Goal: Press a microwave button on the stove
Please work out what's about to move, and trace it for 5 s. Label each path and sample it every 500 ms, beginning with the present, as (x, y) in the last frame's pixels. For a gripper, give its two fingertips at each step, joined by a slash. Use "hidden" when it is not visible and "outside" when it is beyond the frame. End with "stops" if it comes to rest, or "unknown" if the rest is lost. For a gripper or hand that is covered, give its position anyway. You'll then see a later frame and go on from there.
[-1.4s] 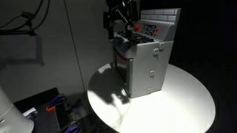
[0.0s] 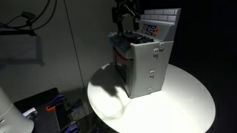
robot gripper: (121, 32)/(136, 30) (131, 26)/(146, 24) (141, 30)/(154, 28) (145, 29)/(158, 27) (146, 29)/(159, 28) (147, 30)/(160, 29) (149, 30)/(161, 29) (151, 30)/(162, 30) (152, 30)/(163, 30) (153, 31)/(164, 31) (154, 31)/(165, 31)

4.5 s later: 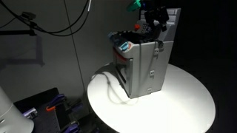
robot gripper: (153, 31)/(164, 31) (154, 31)/(165, 31) (154, 31)/(164, 31) (154, 31)/(164, 31) (154, 31)/(165, 31) (154, 31)/(165, 31) (154, 31)/(165, 31) (155, 30)/(166, 31) (154, 29)/(165, 29) (145, 30)/(158, 29) (133, 27)/(147, 26)

